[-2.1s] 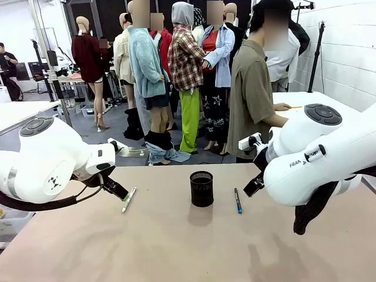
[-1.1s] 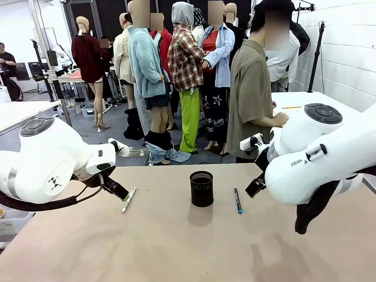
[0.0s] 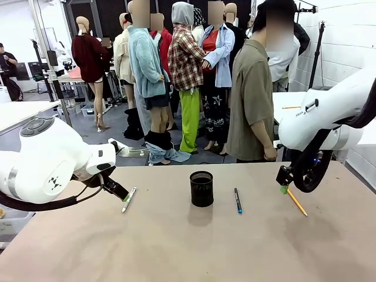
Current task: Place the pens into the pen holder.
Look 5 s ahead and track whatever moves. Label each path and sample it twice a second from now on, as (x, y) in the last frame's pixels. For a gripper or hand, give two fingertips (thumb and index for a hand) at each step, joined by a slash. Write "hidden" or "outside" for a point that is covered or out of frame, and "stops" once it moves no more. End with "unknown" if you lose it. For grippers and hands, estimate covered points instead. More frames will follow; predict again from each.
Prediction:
orange pencil: (295, 200) (295, 200) (295, 200) (295, 200) (295, 201) (288, 195) (274, 180) (237, 156) (216, 143) (211, 146) (199, 149)
hand on the left: (276, 154)/(274, 160) (286, 114)/(288, 119) (297, 116)/(302, 120) (300, 110)/(305, 112) (291, 98)/(296, 99) (281, 92)/(284, 93) (280, 90)/(283, 92) (280, 92)/(284, 94) (281, 93)/(284, 95) (280, 93)/(284, 94) outside
hand on the right: outside outside outside outside (278, 98)/(283, 98) (279, 90)/(285, 88) (278, 89)/(283, 88) outside outside (278, 92)/(283, 92) outside
robot's right gripper: (305, 188)/(283, 192) (308, 194)/(285, 198) (307, 198)/(284, 202) (301, 200)/(285, 203) (294, 202)/(289, 203) (293, 203)/(291, 203) (275, 183)/(274, 183) (236, 159)/(235, 160) (216, 146)/(216, 148) (210, 150)/(210, 151) (199, 152)/(200, 153)

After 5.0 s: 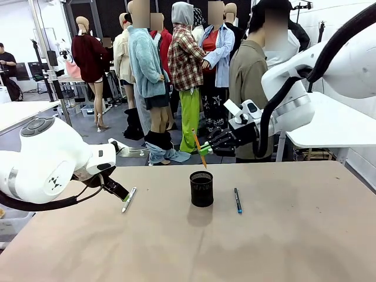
orange pencil: (199, 149) (200, 156) (200, 165) (198, 184) stops
orange pencil: hidden hidden (293, 107) (293, 107) hidden (283, 91) (282, 92) hidden hidden (216, 114) (209, 122)
pen with pink end: hidden hidden hidden hidden hidden (282, 92) (281, 93) hidden hidden (219, 115) (212, 122)
grey pen with white end: hidden hidden hidden hidden hidden (282, 92) (281, 93) hidden hidden hidden (214, 123)
hand on the left: outside outside outside outside outside (280, 95)/(283, 98) (271, 98)/(274, 101) (253, 102)/(256, 106) (230, 109)/(233, 112) (215, 114)/(218, 118) (208, 120)/(212, 123)
hand on the right: outside outside outside outside outside (280, 91)/(285, 90) (280, 93)/(284, 93) outside outside outside (211, 122)/(213, 127)
robot's right gripper: (199, 152)/(200, 153) (199, 158)/(200, 159) (199, 162)/(200, 163) (197, 158)/(203, 164) (216, 146)/(224, 159) (244, 145)/(242, 153) (253, 156)/(239, 155) (256, 166)/(233, 166) (250, 186)/(227, 186) (248, 196)/(224, 198) (249, 200)/(226, 201)

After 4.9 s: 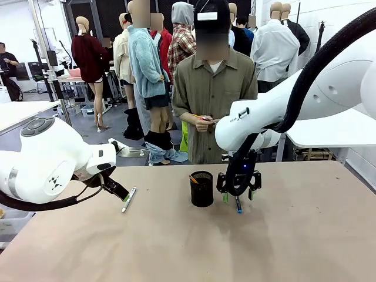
black and blue pen: (238, 200) (238, 200) (240, 201) (242, 201) (242, 193) (239, 177) (240, 171) (242, 167) (277, 160) (311, 154) (298, 152)
orange pencil: (211, 122) (197, 123) (193, 127) (192, 133) (191, 132) (196, 129) (197, 130) (197, 132) (201, 145) (206, 173) (206, 187)
pen with pink end: (214, 122) (204, 125) (201, 130) (200, 135) (199, 134) (204, 131) (204, 136) (202, 142) (204, 158) (204, 181) (201, 190)
grey pen with white end: (216, 122) (205, 125) (202, 130) (201, 135) (201, 134) (205, 132) (205, 137) (204, 144) (204, 160) (206, 182) (204, 190)
hand on the left: (210, 120)/(214, 123) (201, 123)/(204, 126) (199, 128)/(201, 131) (198, 133)/(201, 136) (199, 132)/(202, 135) (204, 129)/(208, 134) (204, 133)/(206, 138) (203, 137)/(203, 144) (206, 152)/(203, 160) (206, 159)/(201, 169) (194, 153)/(188, 162)
hand on the right: (213, 121)/(216, 126) (203, 124)/(204, 131) (201, 128)/(202, 135) (200, 133)/(202, 138) (200, 133)/(203, 138) (209, 133)/(209, 139) (214, 137)/(214, 142) (219, 142)/(219, 146) (223, 145)/(224, 148) (224, 145)/(224, 149) (226, 149)/(227, 153)
robot's right gripper: (249, 200)/(225, 201) (249, 202)/(227, 203) (244, 203)/(232, 204) (241, 203)/(238, 204) (245, 196)/(242, 197) (243, 179)/(241, 180) (236, 173)/(235, 174) (237, 170)/(237, 171) (273, 163)/(275, 164) (319, 159)/(321, 160) (307, 160)/(309, 162)

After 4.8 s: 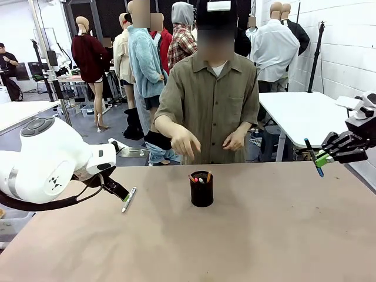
black and blue pen: (314, 157) (274, 143) (234, 129) (218, 137) (203, 144) (198, 150) (200, 156) (201, 162) (201, 171) (202, 182) (202, 189)
hand on the left: (200, 149)/(193, 159) (184, 158)/(179, 166) (169, 166)/(164, 173) (169, 167)/(165, 174) (170, 167)/(166, 174) (175, 167)/(172, 174) (181, 166)/(178, 173) (184, 165)/(181, 173) stops
hand on the right: (223, 145)/(224, 149) (229, 155)/(231, 160) (236, 164)/(239, 170) (237, 164)/(240, 171) (238, 164)/(240, 171) (242, 164)/(245, 170) (246, 163)/(249, 169) stops
robot's right gripper: (314, 163)/(316, 164) (284, 152)/(286, 153) (235, 135)/(236, 137) (199, 144)/(200, 145) (197, 146)/(198, 147) (196, 155)/(197, 157) (200, 160)/(201, 161) (198, 166)/(200, 167) (199, 167)/(201, 169) (201, 161)/(207, 166) (230, 147)/(234, 153)

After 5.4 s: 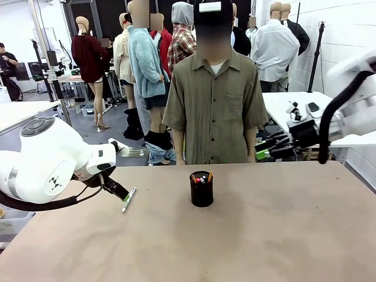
robot's left gripper: (126, 199)/(109, 187) (126, 199)/(109, 187) (126, 199)/(109, 187) (126, 199)/(109, 187) (131, 192)/(111, 184) (142, 188)/(121, 184) (138, 191)/(116, 187) (139, 197)/(117, 193) (142, 198)/(121, 194) (140, 202)/(119, 198) (137, 201)/(125, 199)
robot's right gripper: (257, 150)/(258, 156) (284, 143)/(278, 143) (296, 152)/(284, 148) (312, 165)/(297, 161) stops

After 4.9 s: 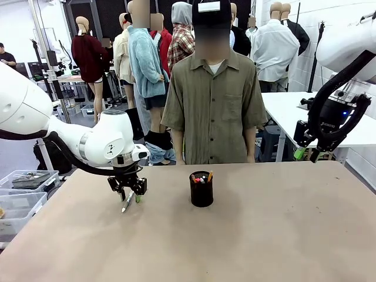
white pen with grey grip: (129, 200) (129, 200) (130, 199) (138, 188) (147, 176) (156, 165) (166, 157) (173, 154) (187, 146) (195, 147) (197, 153)
robot's left gripper: (138, 202)/(124, 199) (132, 201)/(128, 200) (132, 199)/(130, 199) (140, 178)/(137, 177) (148, 173)/(146, 173) (160, 165)/(159, 164) (170, 158)/(170, 157) (174, 156)/(175, 155) (191, 145)/(191, 144) (201, 149)/(202, 147) (204, 154)/(205, 152)

